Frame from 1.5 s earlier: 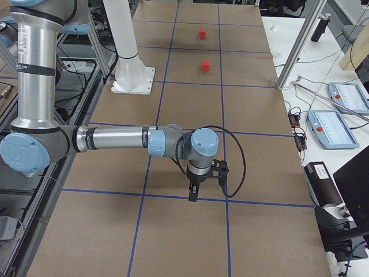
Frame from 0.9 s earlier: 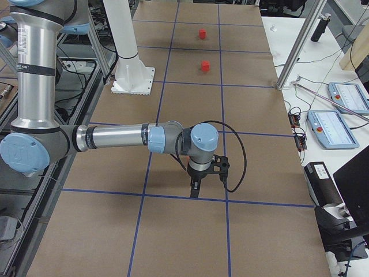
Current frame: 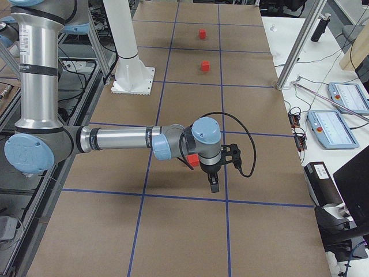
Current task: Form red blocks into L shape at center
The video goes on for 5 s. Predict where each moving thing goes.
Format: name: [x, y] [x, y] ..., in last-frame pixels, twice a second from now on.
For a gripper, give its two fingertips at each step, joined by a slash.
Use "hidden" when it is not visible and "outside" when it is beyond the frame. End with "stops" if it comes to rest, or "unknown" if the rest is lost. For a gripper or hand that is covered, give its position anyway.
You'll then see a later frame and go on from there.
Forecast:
red cube: [193, 160] [193, 160] [193, 160] [193, 160] [193, 160] [193, 160] [192, 160] [196, 142] [204, 112] [204, 96] [199, 88]
robot's right gripper: [211, 171]/[215, 191] [211, 167]/[216, 185] [207, 156]/[211, 172] [199, 151]/[201, 166] [194, 150]/[198, 165] [193, 153]/[196, 165] [191, 156]/[193, 164] [196, 145]/[198, 153] [208, 111]/[209, 118] [203, 85]/[202, 91] [197, 78]/[196, 83]

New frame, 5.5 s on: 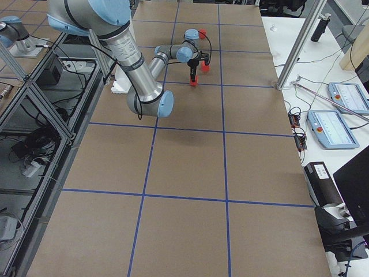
robot's left gripper: outside outside outside outside outside [225, 1]/[220, 6] [220, 25]/[216, 29] [209, 46]/[207, 50] [202, 56]/[201, 62] [203, 62]/[202, 70] [205, 62]/[203, 69]
robot's right gripper: [194, 77]/[194, 82] [192, 77]/[191, 82] [191, 77]/[191, 83] [193, 73]/[192, 82] [206, 71]/[205, 81] [222, 91]/[224, 103] [227, 125]/[231, 139] [224, 149]/[229, 166] [221, 153]/[226, 170] stops

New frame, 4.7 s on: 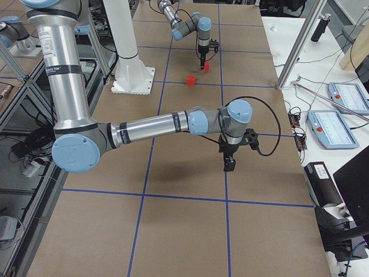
red cube: [205, 66] [205, 66] [205, 66] [205, 67] [205, 69] [205, 71] [202, 76] [199, 80] stops
robot's left gripper: [204, 62]/[202, 70] [205, 61]/[204, 69] [205, 61]/[205, 69] [205, 63]/[205, 69] [205, 64]/[205, 69] [206, 67]/[205, 72] [202, 75]/[202, 79] [200, 78]/[199, 83] stops

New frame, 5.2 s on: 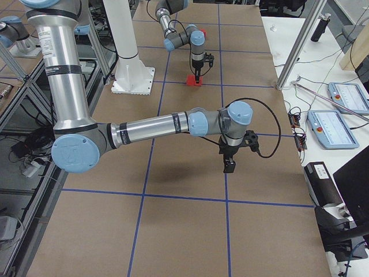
robot's left gripper: [198, 79]/[198, 84] [198, 79]/[197, 84] [198, 79]/[197, 84] [198, 79]/[197, 84] [198, 79]/[197, 84] [198, 79]/[197, 84] [198, 79]/[197, 84] [198, 78]/[197, 85] [198, 74]/[197, 82] [204, 59]/[201, 67] [208, 37]/[202, 42]

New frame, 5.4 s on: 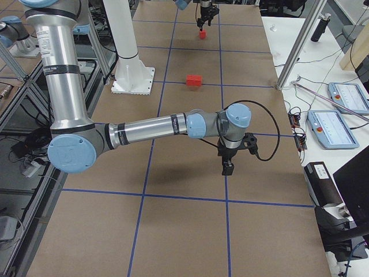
red cube: [202, 34] [202, 34] [202, 34] [202, 34] [202, 34] [203, 34] [205, 35] [207, 36] [209, 42] [211, 52] [205, 63]
robot's left gripper: [209, 28]/[201, 33] [208, 24]/[199, 27] [207, 27]/[197, 28] [208, 30]/[198, 31] [208, 31]/[198, 32] [207, 31]/[198, 33] [206, 33]/[198, 34] [205, 36]/[199, 36] [214, 41]/[208, 42] [214, 51]/[207, 51] [209, 63]/[202, 63]

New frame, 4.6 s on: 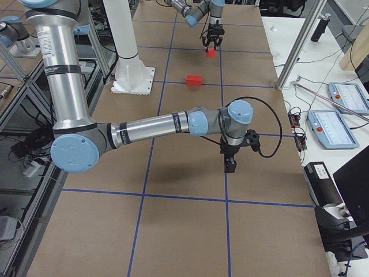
red cube: [211, 53] [204, 64] [201, 68] [200, 71] [198, 74] stops
robot's left gripper: [214, 53]/[207, 53] [207, 64]/[200, 64] [201, 69]/[194, 69] [201, 73]/[194, 73] stops

